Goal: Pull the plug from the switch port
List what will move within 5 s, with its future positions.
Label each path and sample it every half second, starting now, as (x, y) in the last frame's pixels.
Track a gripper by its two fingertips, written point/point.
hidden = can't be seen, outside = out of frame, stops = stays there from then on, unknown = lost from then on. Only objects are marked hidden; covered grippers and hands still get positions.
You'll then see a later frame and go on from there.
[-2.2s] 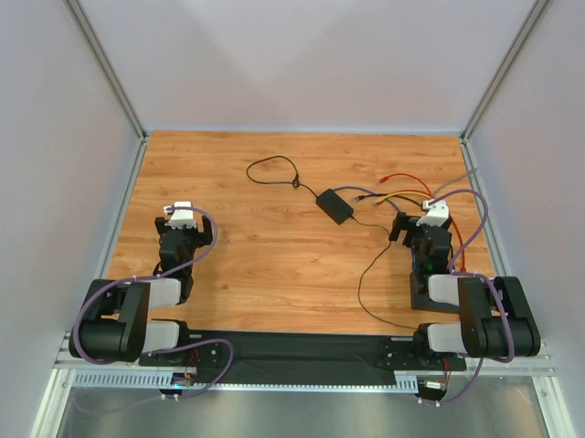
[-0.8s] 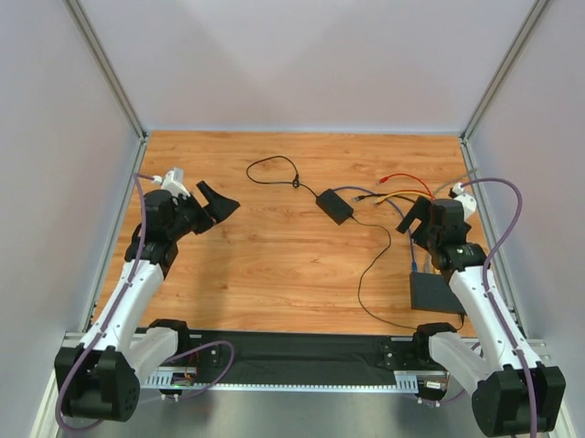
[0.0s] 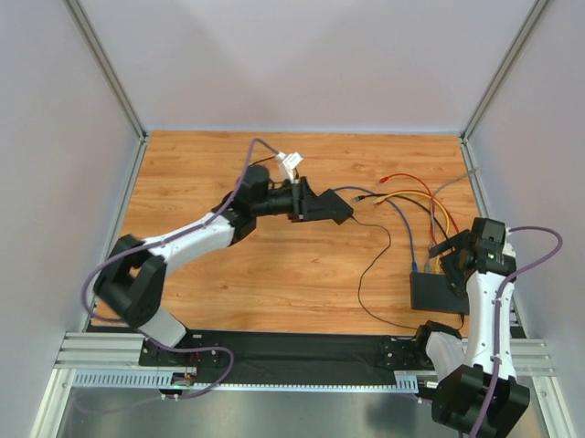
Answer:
robot's left gripper: (330, 216)/(335, 215) (388, 247)/(397, 246) (401, 261)/(409, 260) (390, 258)/(413, 264) (394, 246)/(416, 255) (401, 265)/(417, 261) (400, 268)/(412, 264) (392, 272)/(406, 269) (394, 274)/(408, 270) (393, 271)/(406, 268) (390, 273)/(403, 269)
robot's right gripper: (433, 258)/(450, 284) (439, 263)/(451, 286) (439, 263)/(453, 288) (439, 262)/(454, 287) (439, 261)/(453, 286) (443, 262)/(458, 288) (452, 267)/(466, 291) (466, 257)/(481, 288) (465, 257)/(476, 288) (460, 254)/(471, 282) (469, 262)/(478, 292)

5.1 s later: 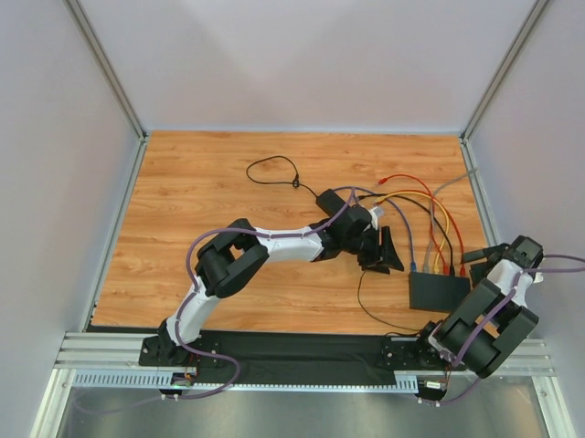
black network switch: (440, 292) (433, 290) (427, 288) (424, 288) (425, 289) (425, 290) stops
thin black power cord: (361, 289) (355, 288) stops
robot's left gripper: (390, 272)/(403, 269) (393, 267)/(405, 264) (395, 252)/(398, 252) (395, 259)/(395, 259) (398, 262)/(398, 262) (394, 280)/(394, 280) (397, 287)/(397, 287) (389, 289)/(393, 289) (401, 257)/(404, 256) (391, 269)/(399, 267) (398, 264)/(404, 263)
robot's right gripper: (465, 264)/(474, 295) (449, 257)/(460, 284) (446, 256)/(458, 283) (444, 255)/(457, 281) (441, 255)/(455, 282) (442, 256)/(456, 283) (448, 241)/(469, 268) (435, 249)/(454, 274) (435, 273)/(435, 273) (434, 282)/(434, 282) (434, 282)/(434, 282)

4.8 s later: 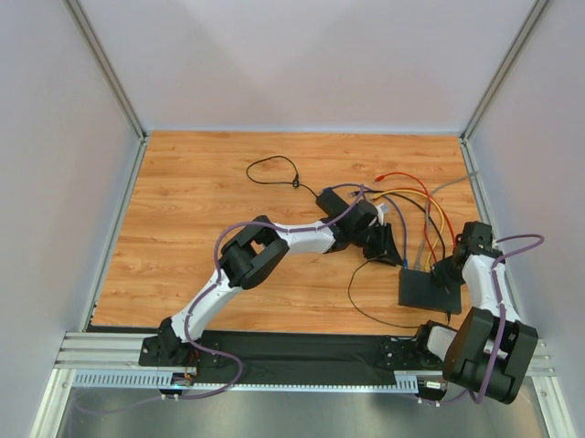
blue ethernet cable: (388, 201) (388, 201) (390, 201) (391, 202) (390, 200) (381, 191) (378, 204) (370, 215) (293, 214) (217, 213) (199, 211)
robot's left gripper: (396, 265)/(402, 263) (401, 266)/(406, 264) (405, 268)/(408, 267) (406, 268)/(406, 268) (405, 264)/(405, 264) (399, 249)/(399, 249) (376, 270)/(376, 270) (339, 241)/(339, 241) (244, 201)/(244, 201) (229, 254)/(229, 254) (236, 252)/(244, 250)
robot's right gripper: (434, 282)/(434, 282) (434, 281)/(434, 281) (434, 281)/(434, 281) (434, 280)/(434, 280) (434, 276)/(434, 276) (434, 274)/(434, 274) (436, 273)/(436, 273) (437, 272)/(437, 272) (433, 275)/(433, 275) (431, 276)/(431, 276) (431, 269)/(433, 271)

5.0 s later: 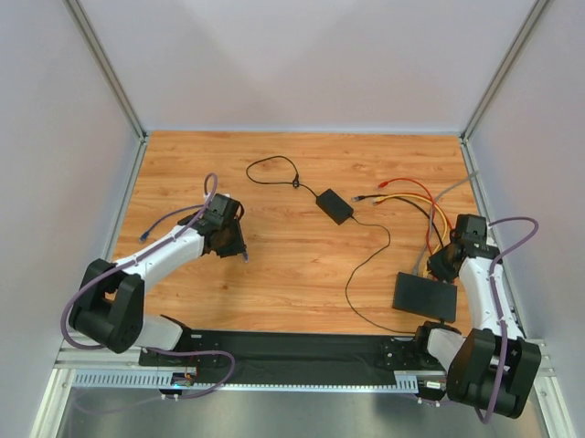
robot's left gripper: (237, 252)/(243, 251) (274, 231)/(284, 229) (379, 233)/(385, 234) (400, 257)/(406, 258) (403, 263)/(411, 263) (408, 269)/(413, 269) (408, 273)/(414, 273) (410, 273)/(415, 273) stops
robot's right gripper: (431, 270)/(432, 271) (434, 275)/(438, 280) (440, 280)/(442, 284) (436, 291)/(436, 291) stops

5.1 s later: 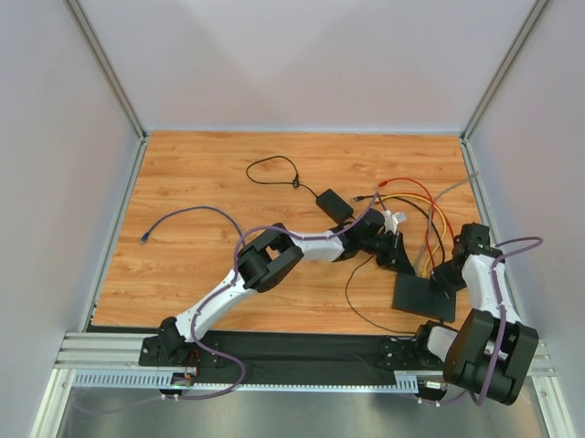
black network switch: (424, 297) (424, 297) (424, 297) (423, 297) (418, 302) stops
gray ethernet cable: (432, 214) (433, 212) (436, 212) (433, 208) (425, 213) (420, 216) stops
yellow ethernet cable: (435, 208) (435, 207) (437, 205) (436, 208) (427, 210) (423, 211) stops
red ethernet cable: (431, 208) (431, 208) (433, 208) (432, 207) (419, 220) (414, 224) stops
red ethernet cable: (438, 209) (438, 209) (439, 208) (438, 209) (430, 211) stops
black ethernet cable: (421, 211) (422, 211) (425, 211) (422, 213) (410, 215) (404, 216) stops
robot's left gripper: (412, 273)/(412, 273) (412, 271)/(412, 271) (406, 256)/(406, 256) (401, 246)/(401, 246) (375, 246)/(375, 246) (370, 245)/(372, 246) (369, 250)/(375, 253) (395, 254)/(402, 257) (403, 268)/(407, 270) (400, 282)/(404, 283) (402, 281)/(407, 282)
robot's right gripper: (434, 289)/(434, 289) (431, 284)/(431, 284) (429, 279)/(429, 279) (430, 277)/(430, 277) (431, 281)/(431, 281) (429, 275)/(430, 277) (429, 275)/(432, 278) (430, 276)/(433, 280) (428, 281)/(430, 285) (432, 287)/(434, 291) (428, 294)/(430, 297)

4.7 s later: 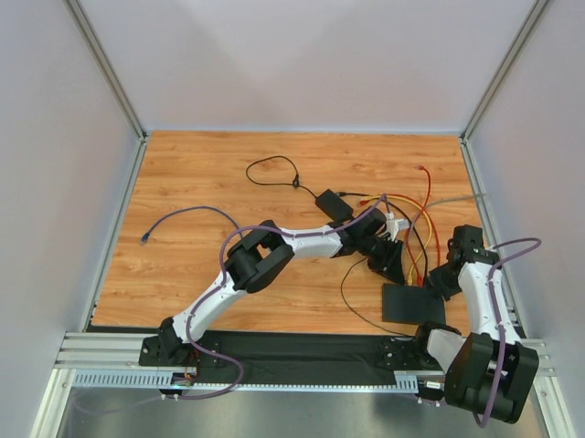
yellow ethernet cable: (422, 211) (422, 211) (422, 211) (422, 211) (422, 211) (423, 210) (421, 207) (420, 205) (418, 201) stops
robot's left gripper: (399, 282)/(404, 283) (405, 280)/(409, 280) (406, 282)/(410, 282) (409, 284)/(411, 284) (410, 282)/(410, 282) (411, 279)/(411, 279) (408, 269)/(408, 269) (402, 265)/(402, 265) (385, 251)/(385, 251) (375, 244)/(375, 244) (366, 241)/(371, 241)
robot's right gripper: (431, 290)/(433, 293) (428, 294)/(430, 297) (427, 292)/(429, 295) (427, 291)/(429, 294) (427, 291)/(429, 294) (427, 289)/(429, 291) (426, 285)/(427, 287) (427, 282)/(428, 284) (427, 282)/(428, 284) (427, 280)/(429, 284) (426, 265)/(435, 276)

